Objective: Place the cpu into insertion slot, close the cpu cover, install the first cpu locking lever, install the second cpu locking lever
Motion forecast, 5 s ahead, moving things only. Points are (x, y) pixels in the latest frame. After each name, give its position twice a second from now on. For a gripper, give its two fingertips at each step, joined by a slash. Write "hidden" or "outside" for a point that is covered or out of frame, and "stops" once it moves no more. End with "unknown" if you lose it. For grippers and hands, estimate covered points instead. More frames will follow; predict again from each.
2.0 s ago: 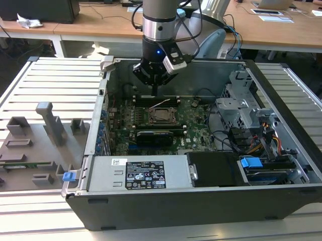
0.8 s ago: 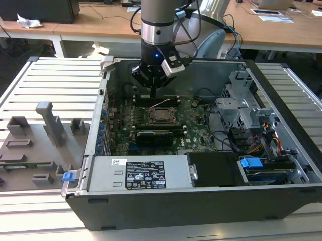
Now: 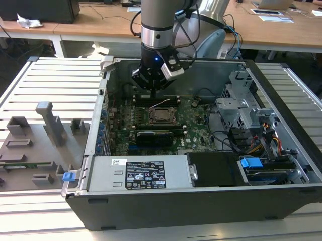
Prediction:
black gripper: (151, 99)/(154, 99) (151, 100)/(154, 100) (152, 102)/(155, 102) (155, 103)/(158, 103) (157, 104)/(160, 104) (159, 105)/(162, 105) (161, 106)/(164, 106) (163, 107)/(166, 107) stops

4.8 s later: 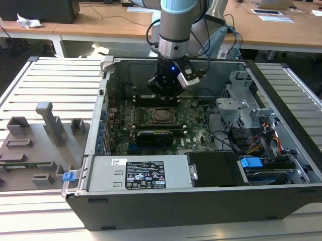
black gripper: (165, 106)/(168, 106) (165, 110)/(168, 110) (165, 113)/(168, 113) (165, 116)/(168, 116) (165, 114)/(169, 114) (166, 112)/(169, 112) (166, 110)/(170, 110) (167, 107)/(170, 107) (167, 106)/(170, 106) stops

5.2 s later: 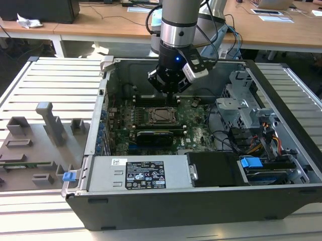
black gripper: (168, 104)/(171, 104) (168, 106)/(171, 106) (168, 107)/(171, 107) (168, 109)/(171, 109) (168, 111)/(171, 111) (168, 113)/(171, 113) (168, 116)/(171, 116) (167, 118)/(170, 118) (163, 120)/(166, 120) (160, 123)/(163, 123) (156, 125)/(159, 125)

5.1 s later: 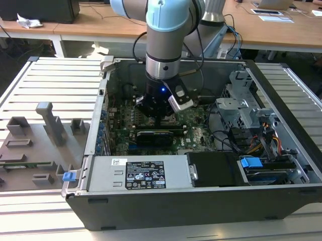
black gripper: (155, 125)/(158, 125) (150, 125)/(153, 125) (145, 126)/(148, 126) (144, 126)/(147, 126) (145, 125)/(148, 125) (145, 123)/(148, 123) (145, 125)/(148, 125) (145, 126)/(148, 126) (145, 127)/(148, 127) (148, 125)/(151, 125) (151, 124)/(154, 124)

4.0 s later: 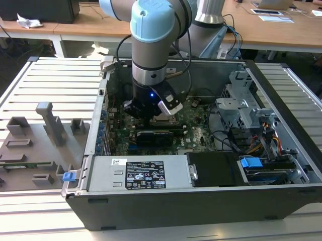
black gripper: (145, 127)/(148, 127) (148, 125)/(151, 125) (151, 124)/(154, 124) (154, 122)/(157, 122) (157, 120)/(160, 121) (163, 120)/(167, 120) (164, 118)/(167, 119) (164, 114)/(168, 115) (164, 111)/(168, 112) stops

